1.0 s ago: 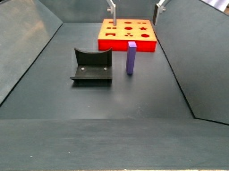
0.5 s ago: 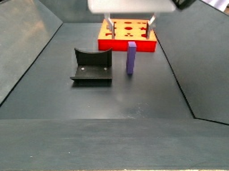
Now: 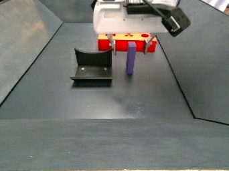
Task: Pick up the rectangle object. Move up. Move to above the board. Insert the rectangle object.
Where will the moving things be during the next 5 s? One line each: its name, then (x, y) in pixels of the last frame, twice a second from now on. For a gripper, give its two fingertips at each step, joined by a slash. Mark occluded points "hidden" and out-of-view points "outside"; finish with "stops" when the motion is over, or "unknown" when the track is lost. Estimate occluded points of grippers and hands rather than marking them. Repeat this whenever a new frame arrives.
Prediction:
purple rectangular block: (131, 58) (130, 58) (131, 58) (132, 58) (132, 46) (131, 29) (129, 13) (131, 0) hidden hidden hidden
gripper: (116, 54)/(142, 53) (124, 57)/(135, 57) (124, 57)/(136, 57) (125, 57)/(136, 57) (126, 44)/(139, 43) (123, 29)/(137, 30) (122, 5)/(137, 6) outside outside outside outside

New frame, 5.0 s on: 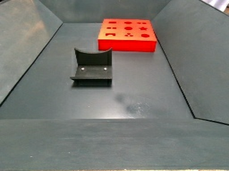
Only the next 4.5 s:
purple rectangular block: hidden hidden hidden hidden hidden hidden (114, 5) (113, 9) (112, 12) (112, 17)
gripper: outside outside outside outside outside outside (113, 2)/(111, 4) (113, 6)/(112, 9) (112, 10)/(111, 13) (112, 17)/(112, 20)

